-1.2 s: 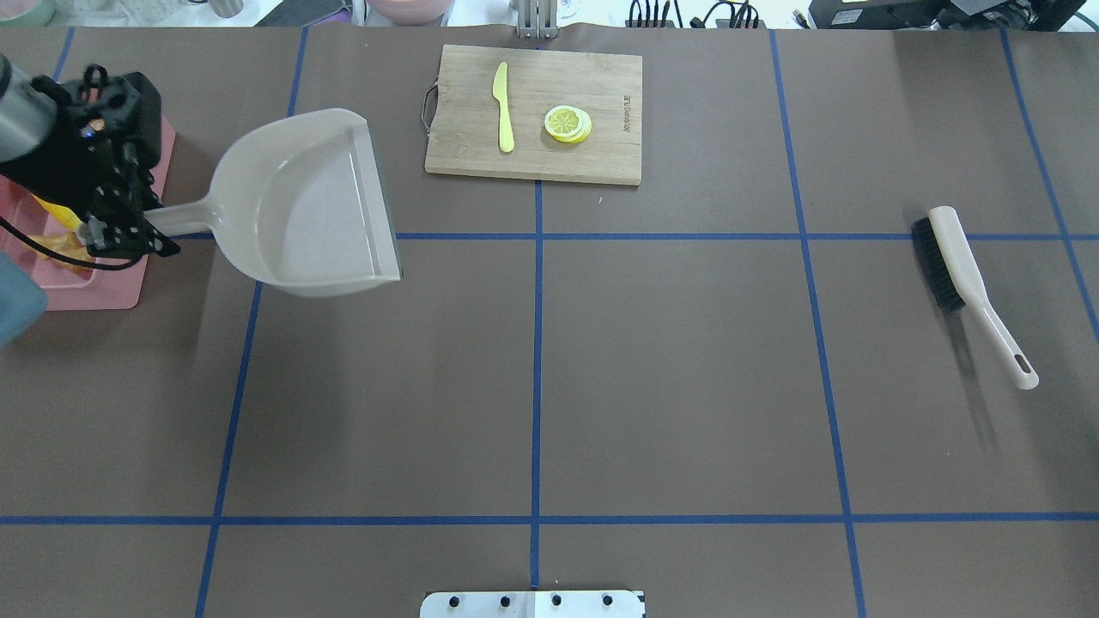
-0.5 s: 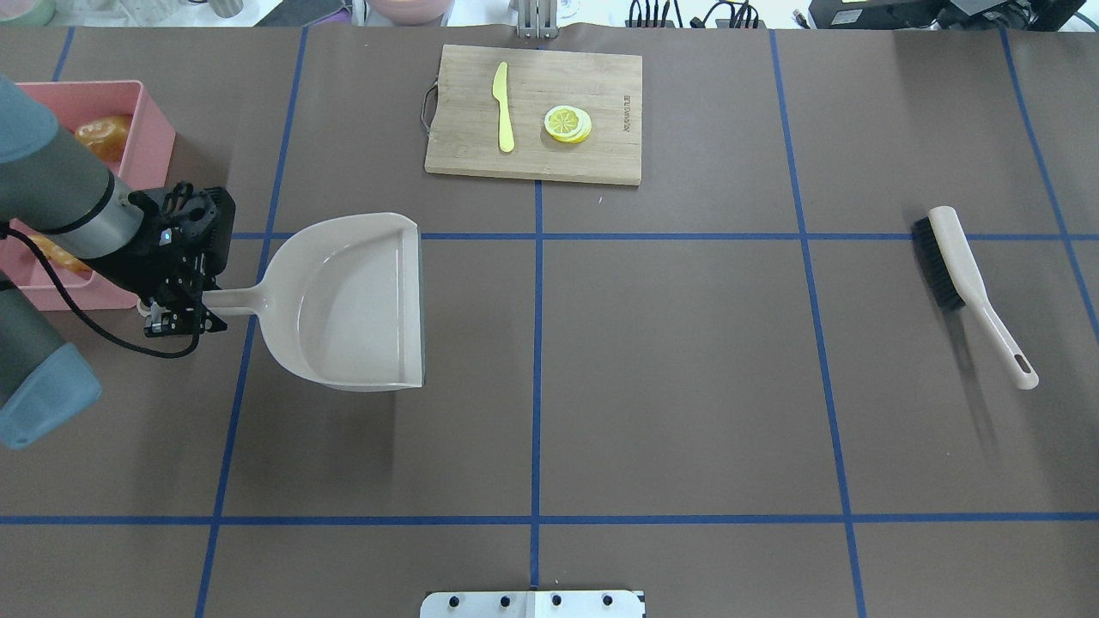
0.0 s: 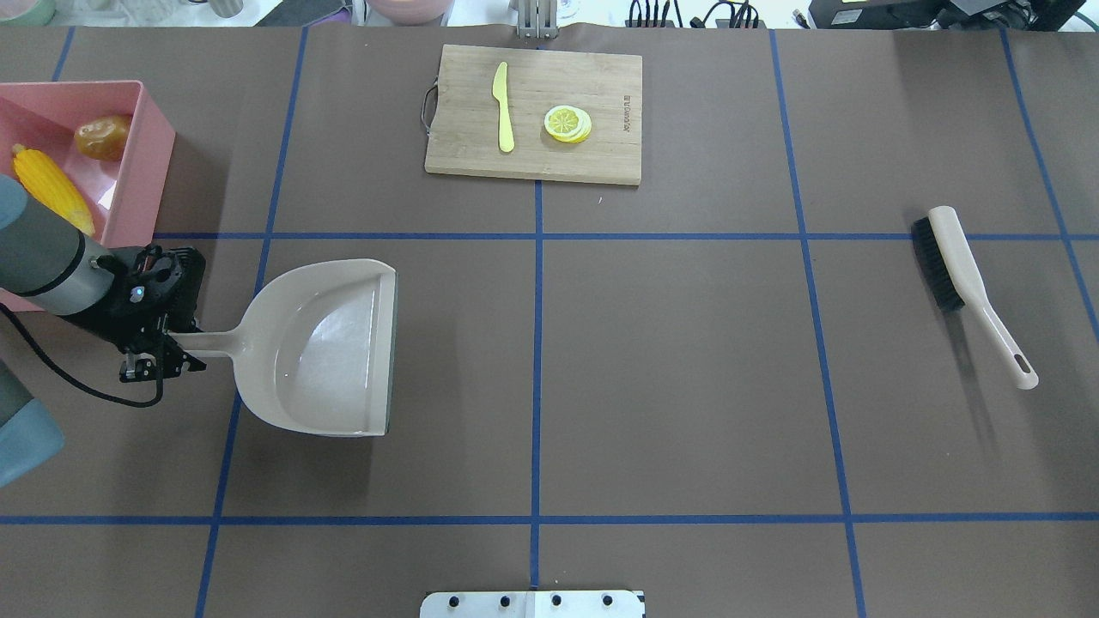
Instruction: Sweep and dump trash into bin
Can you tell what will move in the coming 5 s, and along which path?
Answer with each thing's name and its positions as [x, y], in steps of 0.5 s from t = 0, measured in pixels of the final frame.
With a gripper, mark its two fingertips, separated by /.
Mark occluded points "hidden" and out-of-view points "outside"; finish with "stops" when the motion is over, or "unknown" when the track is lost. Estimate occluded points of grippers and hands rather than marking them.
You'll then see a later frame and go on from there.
beige plastic dustpan: [313, 347] [310, 363] [307, 378] [310, 392] [323, 400] [330, 409] stops
robot's left gripper: [205, 350]/[200, 372] [207, 371]/[203, 394] [194, 390]/[190, 414] [208, 395]/[204, 419] [221, 400]/[216, 424] [226, 397]/[217, 443] [219, 382]/[204, 451] [157, 299]/[171, 366] [44, 219]/[88, 274] outside outside

